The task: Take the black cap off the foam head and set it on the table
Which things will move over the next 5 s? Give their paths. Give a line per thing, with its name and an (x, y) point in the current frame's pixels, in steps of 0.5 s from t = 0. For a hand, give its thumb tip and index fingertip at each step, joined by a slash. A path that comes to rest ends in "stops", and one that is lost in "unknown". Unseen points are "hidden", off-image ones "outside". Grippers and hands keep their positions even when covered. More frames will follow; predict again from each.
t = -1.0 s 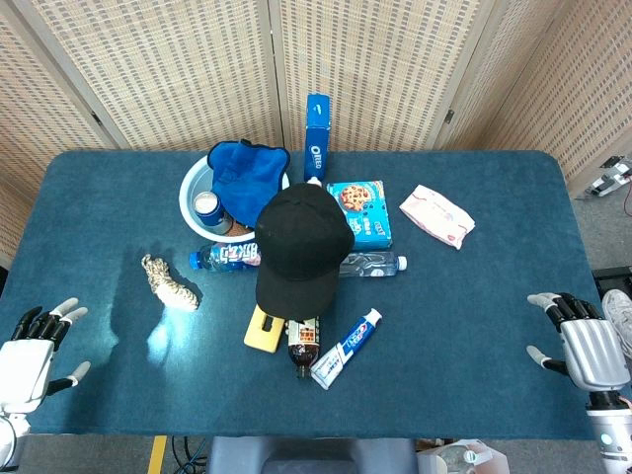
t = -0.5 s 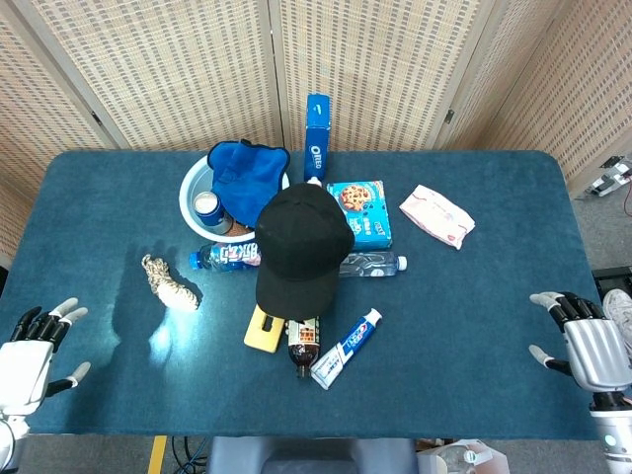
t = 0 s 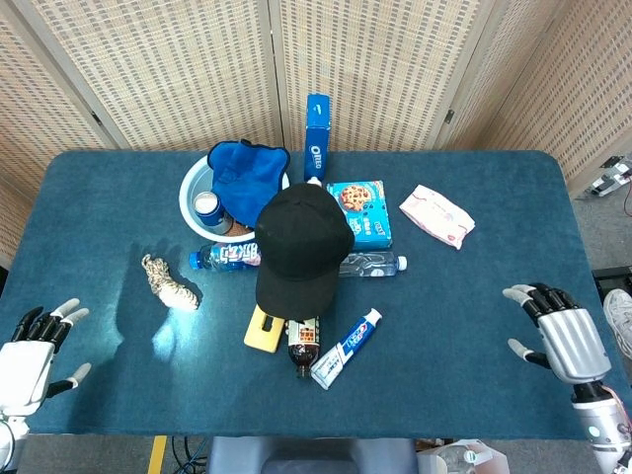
black cap: (301, 251) (301, 251) (301, 251) (301, 251) (301, 251) (301, 249) (300, 244) (297, 232) (291, 215) (280, 189) (271, 167)
right robot hand: (510, 341)/(504, 291) (438, 334)/(417, 296) (385, 328)/(361, 301) (352, 322)/(330, 300) (326, 315)/(308, 297) (311, 309)/(293, 294) (303, 300)/(286, 289) (292, 278)/(277, 265) (281, 243)/(268, 229) (282, 196)/(272, 180) (311, 142)/(303, 123)

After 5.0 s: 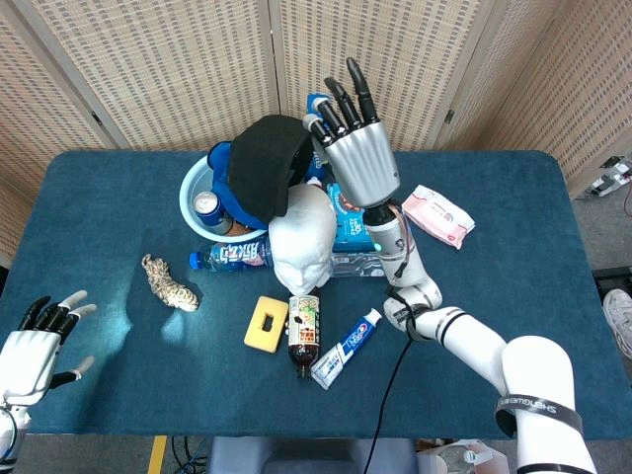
black cap: (271, 166) (318, 132) (364, 173) (385, 190) (373, 195) (377, 206) (395, 219) (406, 242) (415, 260) (422, 268) (422, 268)
right robot hand: (313, 138)/(305, 119) (383, 112)/(376, 94) (406, 137)/(402, 120) (410, 154)/(406, 140) (394, 155)/(389, 138) (399, 179)/(393, 167) (429, 208)/(424, 197) (447, 244)/(442, 234) (459, 287)/(451, 246) (476, 299)/(468, 241) (486, 295)/(485, 235)

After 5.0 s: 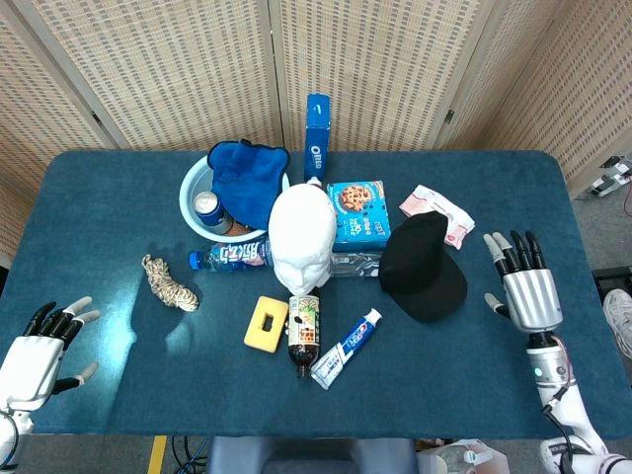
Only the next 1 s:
right robot hand: (486, 295)/(485, 235) (520, 309)/(518, 254) (551, 337)/(557, 279)

